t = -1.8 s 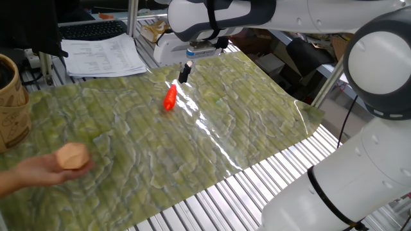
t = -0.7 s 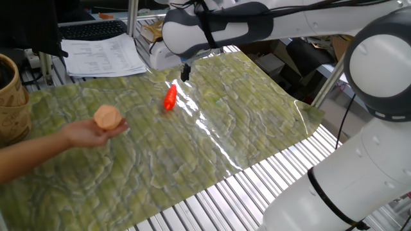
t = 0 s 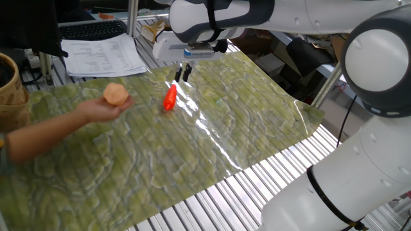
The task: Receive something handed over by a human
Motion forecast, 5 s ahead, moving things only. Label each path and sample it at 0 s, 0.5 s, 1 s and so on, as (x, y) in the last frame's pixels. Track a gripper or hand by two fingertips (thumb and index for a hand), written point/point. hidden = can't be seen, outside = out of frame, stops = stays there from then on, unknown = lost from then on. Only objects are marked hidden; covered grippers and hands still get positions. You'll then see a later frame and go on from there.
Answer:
peach faceted foam ball: (116, 94) (127, 87) (141, 96) (155, 113) (166, 124) (167, 120) (161, 110) (155, 105) (150, 105) (144, 106) (140, 110)
robot gripper: (176, 81)/(185, 81) (170, 82)/(191, 81) (167, 83)/(194, 81) (162, 84)/(191, 86) (158, 87)/(187, 92) (157, 90)/(187, 94) (149, 95)/(179, 95) (142, 99)/(172, 98) (135, 105)/(164, 104) (129, 105)/(155, 104) (131, 96)/(147, 95)
human hand: (119, 111)/(134, 101) (131, 104)/(143, 95) (144, 112)/(158, 103) (155, 130)/(173, 122) (164, 142)/(184, 135) (165, 138)/(184, 131) (160, 127)/(176, 120) (157, 121)/(172, 113) (151, 121)/(164, 114) (146, 123)/(157, 116) (143, 125)/(155, 118)

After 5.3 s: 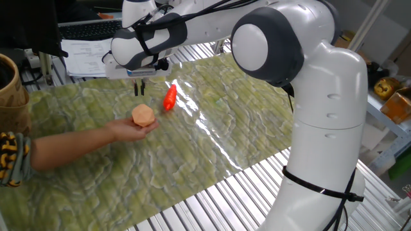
peach faceted foam ball: (143, 116) (146, 120) (147, 117) (148, 113) (149, 108) (150, 104) (151, 100) (152, 100) (147, 103) (141, 104) (139, 105)
robot gripper: (136, 96)/(143, 95) (137, 96)/(141, 96) (138, 96)/(146, 95) (139, 95)/(153, 94) (140, 95)/(159, 93) (141, 95)/(166, 93) (142, 95)/(172, 92) (136, 95)/(167, 91) (125, 96)/(155, 94) (118, 94)/(146, 92) (113, 95)/(143, 92)
human hand: (145, 132)/(158, 124) (148, 137)/(161, 129) (148, 133)/(162, 126) (149, 129)/(163, 122) (150, 125)/(165, 117) (151, 121)/(166, 113) (152, 117)/(167, 109) (153, 119)/(169, 109) (148, 120)/(163, 111) (144, 121)/(157, 112) (143, 122)/(155, 113)

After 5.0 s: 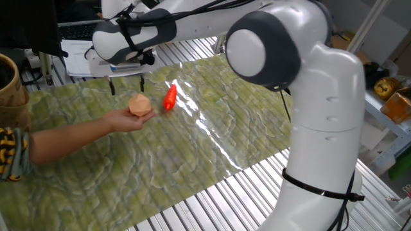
peach faceted foam ball: (139, 105) (139, 107) (138, 107) (137, 110) (136, 109) (135, 106) (136, 107) (137, 105) (139, 93) (145, 77) (150, 70)
robot gripper: (113, 95)/(143, 92) (125, 103)/(154, 97) (125, 108)/(154, 102) (124, 115)/(154, 108) (123, 114)/(152, 108) (123, 111)/(149, 105) (128, 110)/(145, 107) (128, 108)/(146, 105) (131, 97)/(148, 93) (136, 81)/(154, 77) (141, 73)/(158, 69)
human hand: (143, 122)/(155, 113) (141, 123)/(154, 115) (141, 124)/(155, 116) (141, 127)/(156, 119) (140, 126)/(155, 117) (139, 124)/(154, 115) (139, 124)/(154, 116) (137, 127)/(152, 118) (92, 154)/(104, 144) (29, 188)/(37, 178) (28, 188)/(37, 177)

